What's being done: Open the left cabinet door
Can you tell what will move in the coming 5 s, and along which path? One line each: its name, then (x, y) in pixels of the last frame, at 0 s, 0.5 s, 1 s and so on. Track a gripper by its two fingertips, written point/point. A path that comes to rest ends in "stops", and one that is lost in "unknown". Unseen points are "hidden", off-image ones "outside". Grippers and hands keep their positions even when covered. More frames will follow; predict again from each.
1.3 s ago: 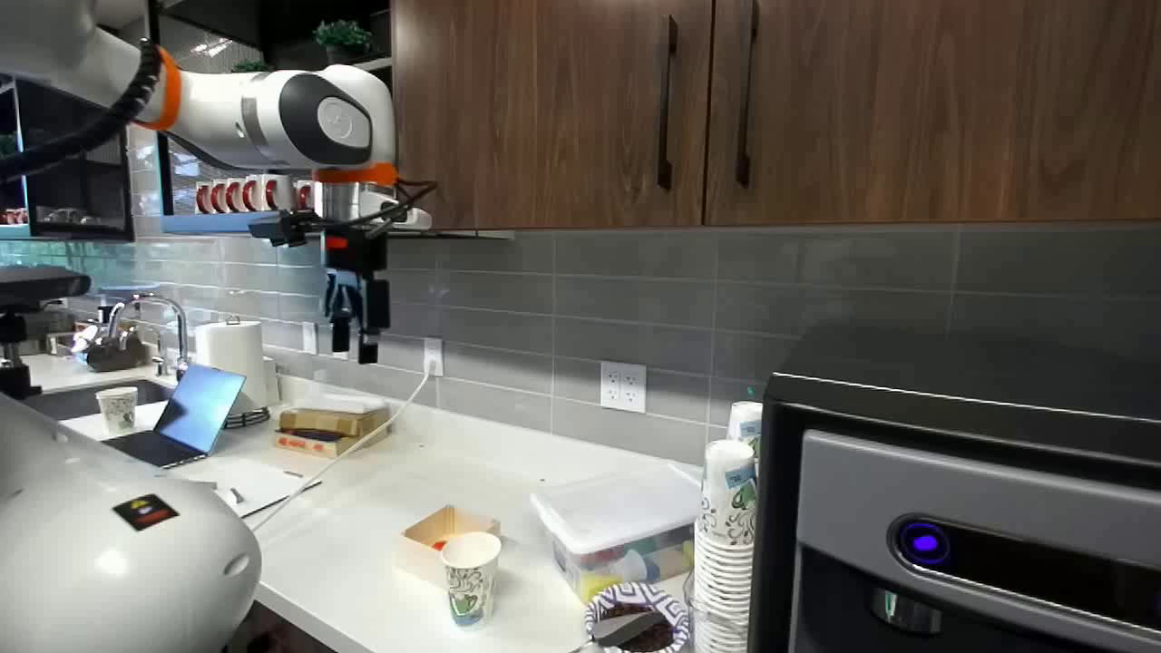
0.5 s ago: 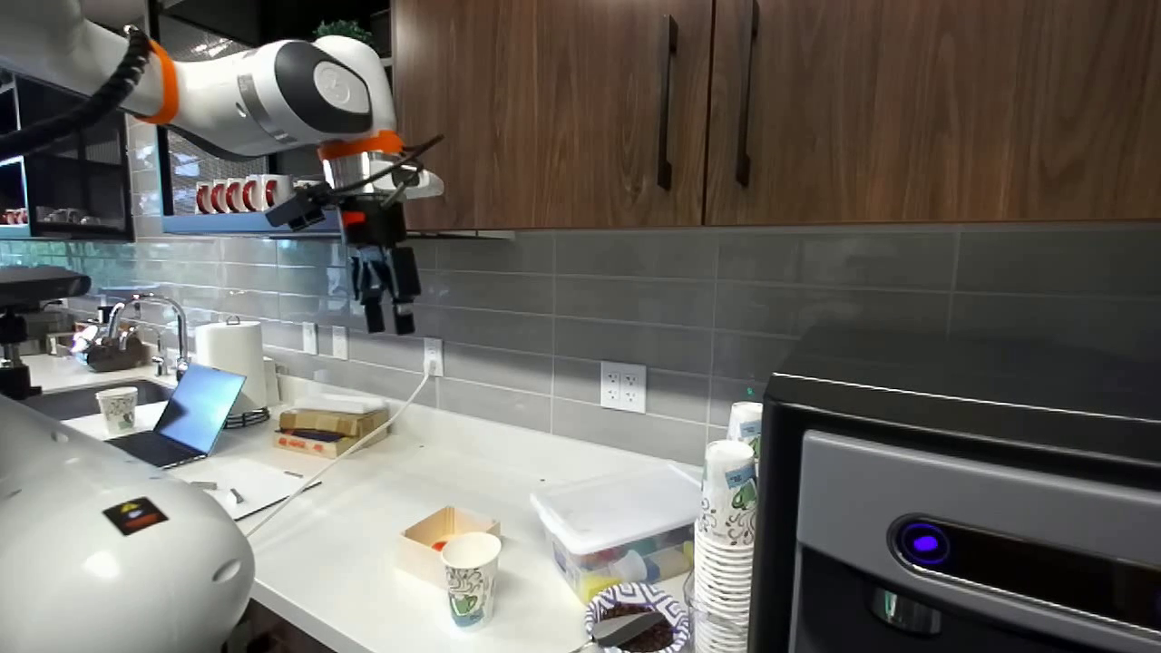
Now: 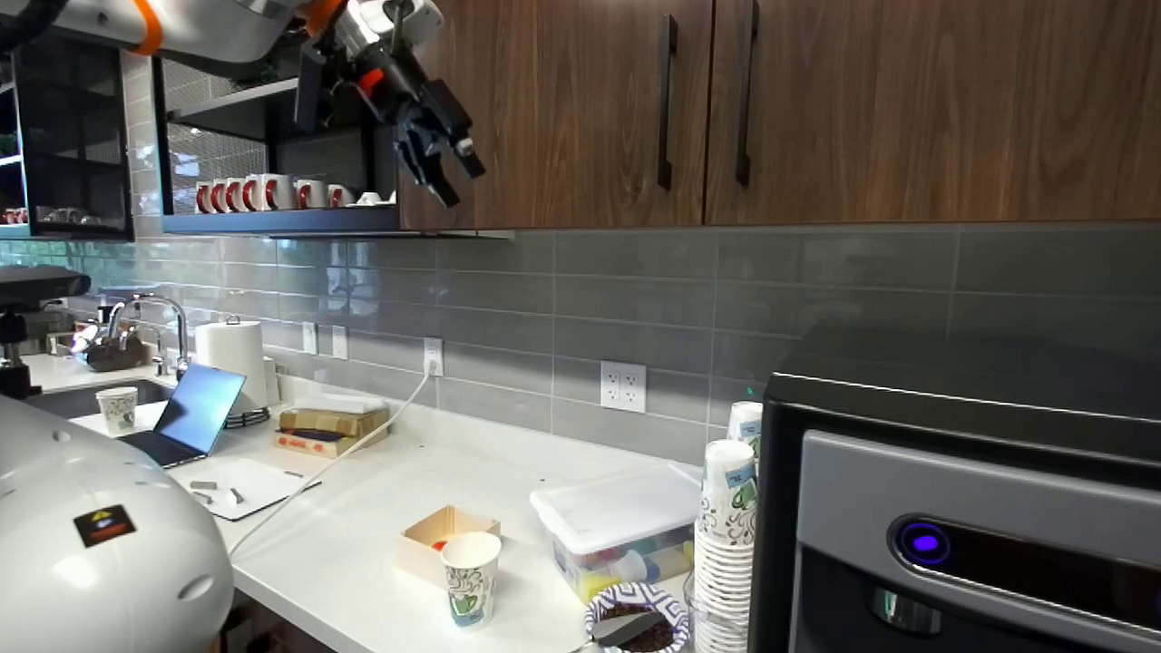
gripper: (483, 173)/(460, 202) (556, 55)/(534, 107) (618, 48)/(592, 101) (664, 49)/(633, 100) (684, 49)/(651, 99) (699, 20)/(666, 74) (697, 20)/(664, 71) (694, 41)/(661, 88) (701, 40)/(667, 86) (702, 41)/(669, 86) (711, 41)/(677, 85)

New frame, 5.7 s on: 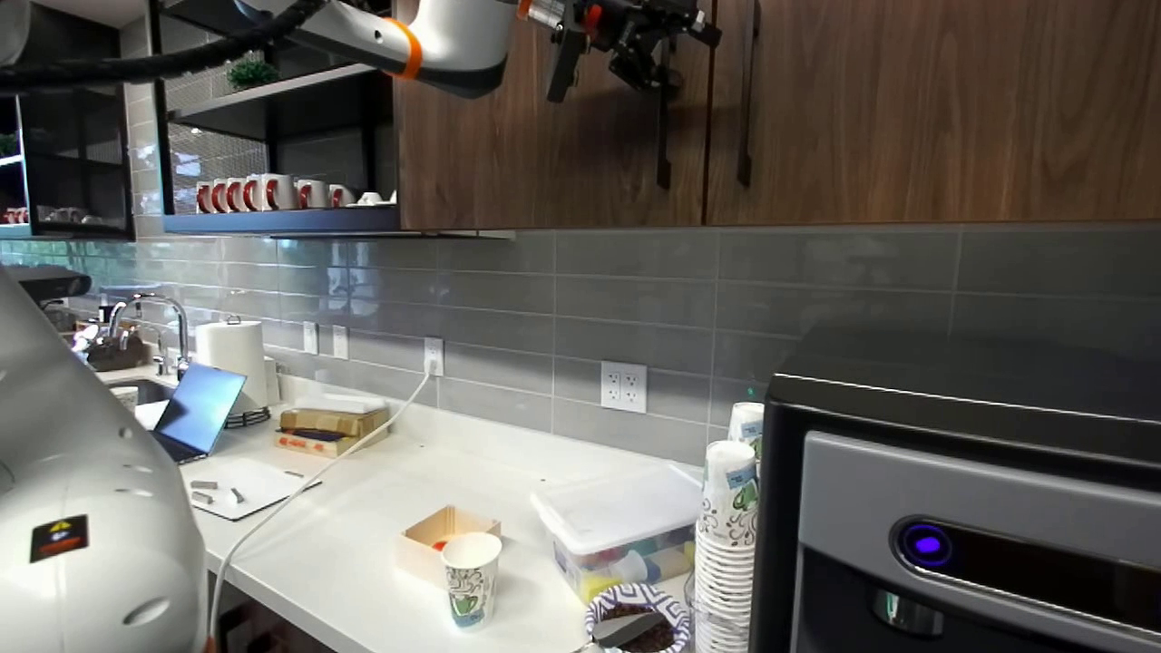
wooden cabinet door with black handle: (550, 114) (545, 112) (537, 112) (516, 111) (494, 109) (471, 107) (459, 106) (461, 107) (461, 107) (466, 107) (482, 108)
gripper: (720, 38)/(688, 82) (704, 26)/(678, 73) (677, 5)/(659, 60) outside/(622, 41) outside/(569, 19) outside/(523, 4) outside outside/(469, 28) outside/(465, 39) outside/(483, 40) outside/(508, 43)

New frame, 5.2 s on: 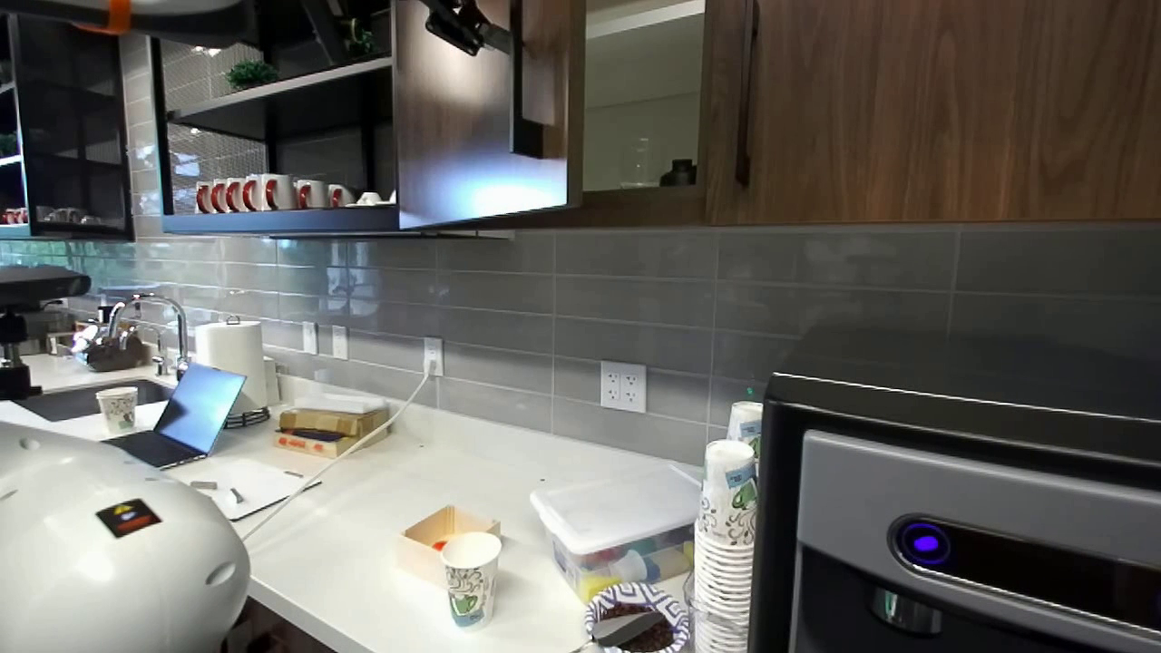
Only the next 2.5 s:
wooden cabinet door with black handle: (488, 109) (507, 111) (527, 112) (539, 113) (545, 114) (550, 114)
gripper: outside/(525, 44) outside/(568, 36) (621, 11)/(591, 68) (655, 37)/(619, 87) (631, 38)/(599, 83) (597, 24)/(572, 75)

